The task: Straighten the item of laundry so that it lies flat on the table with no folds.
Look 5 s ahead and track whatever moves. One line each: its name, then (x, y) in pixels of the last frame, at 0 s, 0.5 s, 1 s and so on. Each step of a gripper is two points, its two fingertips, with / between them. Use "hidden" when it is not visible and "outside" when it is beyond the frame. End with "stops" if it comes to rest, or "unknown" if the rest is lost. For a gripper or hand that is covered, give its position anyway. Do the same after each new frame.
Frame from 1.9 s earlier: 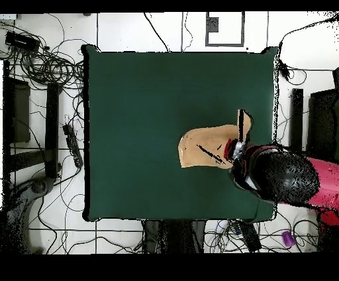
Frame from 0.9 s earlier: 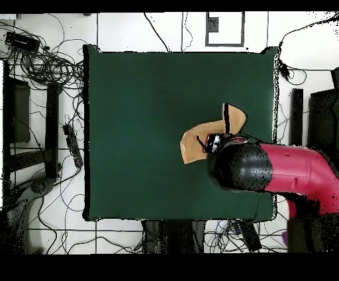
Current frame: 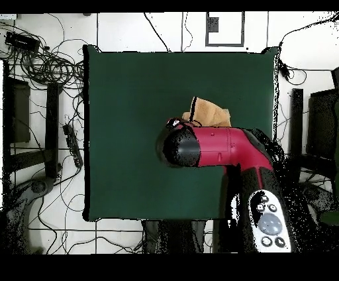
tan towel: (202, 125) (195, 123) (187, 119) (179, 116) (179, 113) (181, 113) (184, 118) (184, 125) (183, 129) (185, 136) (193, 141)
gripper: (188, 125)/(188, 125) (174, 121)/(174, 121) (158, 111)/(158, 111) (150, 101)/(150, 101) (153, 95)/(153, 95) (159, 100)/(159, 100) (178, 114)/(178, 114) (200, 117)/(200, 117) (200, 119)/(200, 119) (205, 137)/(205, 137) (222, 154)/(222, 154)

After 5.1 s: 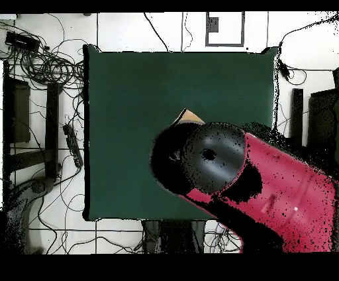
tan towel: (194, 142) (216, 150) (246, 156) (259, 162) (236, 162) (238, 162) (240, 162) (243, 160) (235, 157) (230, 157) (217, 159)
gripper: (223, 155)/(223, 155) (248, 167)/(248, 167) (295, 172)/(295, 172) (305, 176)/(305, 176) (277, 171)/(277, 171) (277, 173)/(277, 173) (277, 169)/(277, 169) (260, 165)/(260, 165) (236, 161)/(236, 161) (221, 161)/(221, 161) (216, 175)/(216, 175)

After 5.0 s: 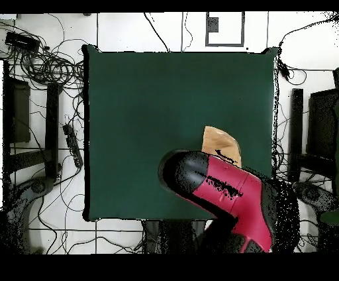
tan towel: (217, 159) (195, 168) (211, 149) (253, 156) (265, 135) (251, 140) (243, 141) (239, 142) (235, 143) (230, 144) (224, 144)
gripper: (217, 177)/(217, 177) (226, 182)/(226, 182) (250, 172)/(250, 172) (302, 161)/(302, 161) (306, 148)/(306, 148) (277, 143)/(277, 143) (253, 142)/(253, 142) (230, 141)/(230, 141) (216, 145)/(216, 145) (206, 150)/(206, 150) (195, 145)/(195, 145)

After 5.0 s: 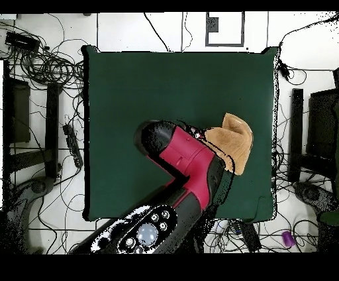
tan towel: (223, 144) (217, 144) (209, 144) (194, 144) (178, 144) (176, 144) (180, 144) (183, 144) (182, 144) (181, 147) (233, 169)
gripper: (193, 145)/(193, 145) (184, 142)/(184, 142) (174, 142)/(174, 142) (156, 145)/(156, 145) (144, 144)/(144, 144) (150, 144)/(150, 144) (170, 149)/(170, 149) (172, 149)/(172, 149) (169, 148)/(169, 148) (203, 166)/(203, 166) (259, 185)/(259, 185)

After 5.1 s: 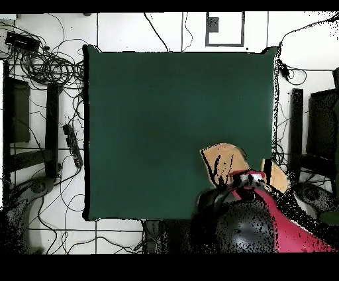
tan towel: (238, 171) (238, 167) (247, 158) (244, 163) (239, 172) (232, 173) (233, 173) (230, 168) (225, 158) (220, 146) (217, 132)
gripper: (254, 184)/(254, 184) (273, 179)/(273, 179) (284, 166)/(284, 166) (284, 171)/(284, 171) (274, 180)/(274, 180) (263, 187)/(263, 187) (257, 186)/(257, 186) (242, 172)/(242, 172) (229, 152)/(229, 152) (221, 134)/(221, 134) (220, 114)/(220, 114)

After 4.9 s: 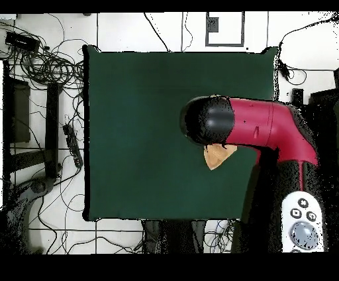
tan towel: (219, 134) (211, 123) (210, 119) (212, 118) (225, 128) (222, 127) (221, 131) (216, 136) (214, 136) (210, 139) (204, 139)
gripper: (220, 117)/(220, 117) (217, 102)/(217, 102) (219, 106)/(219, 106) (225, 113)/(225, 113) (250, 131)/(250, 131) (235, 129)/(235, 129) (236, 139)/(236, 139) (231, 140)/(231, 140) (223, 150)/(223, 150) (203, 150)/(203, 150) (188, 141)/(188, 141)

